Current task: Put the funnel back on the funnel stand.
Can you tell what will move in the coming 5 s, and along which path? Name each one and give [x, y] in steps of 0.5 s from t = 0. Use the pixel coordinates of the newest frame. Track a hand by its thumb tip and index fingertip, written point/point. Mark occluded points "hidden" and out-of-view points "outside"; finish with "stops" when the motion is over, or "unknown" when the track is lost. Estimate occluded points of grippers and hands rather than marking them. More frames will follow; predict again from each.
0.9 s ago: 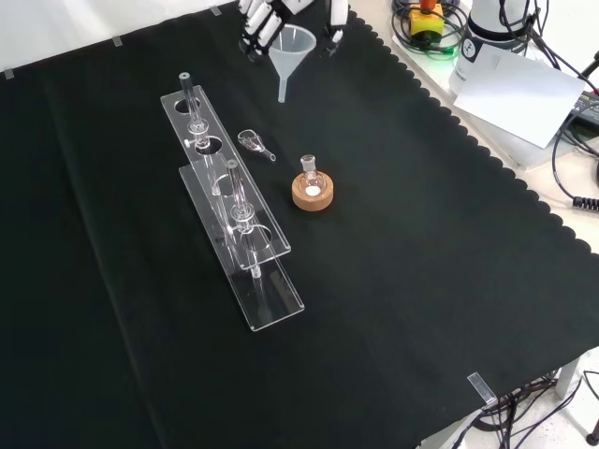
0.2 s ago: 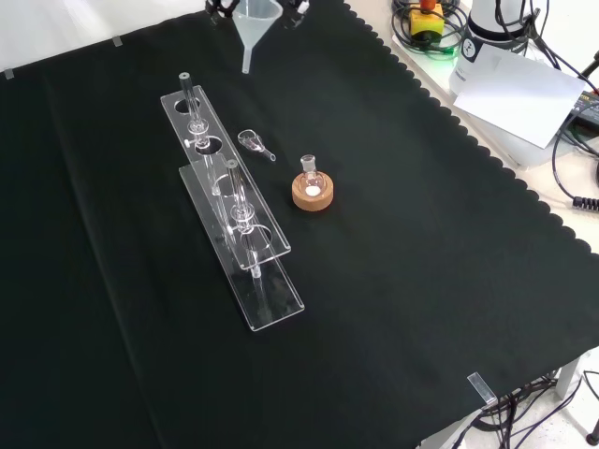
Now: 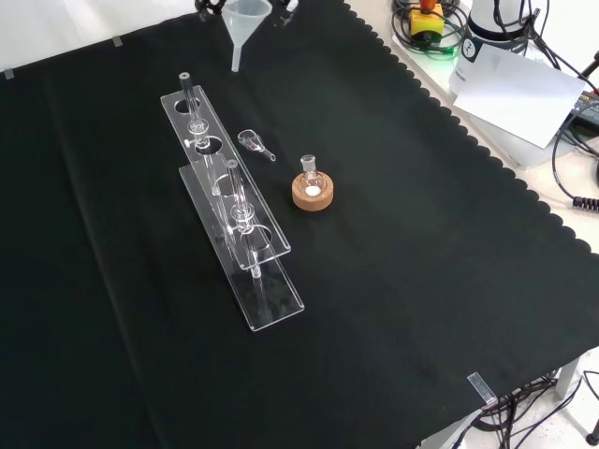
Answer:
translucent plastic funnel: [244, 19] [225, 15] [199, 44] [191, 59] [189, 66] [187, 74] [184, 87] [183, 94] stops
white five-fingered robot hand: [281, 23]/[207, 20] [260, 21]/[188, 16] [237, 46]/[161, 46] [227, 60]/[154, 62] [224, 67]/[152, 71] [223, 75]/[149, 79] [222, 84]/[141, 89] [225, 86]/[138, 88] [242, 58]/[152, 55] [268, 21]/[182, 8] [294, 5]/[212, 0]

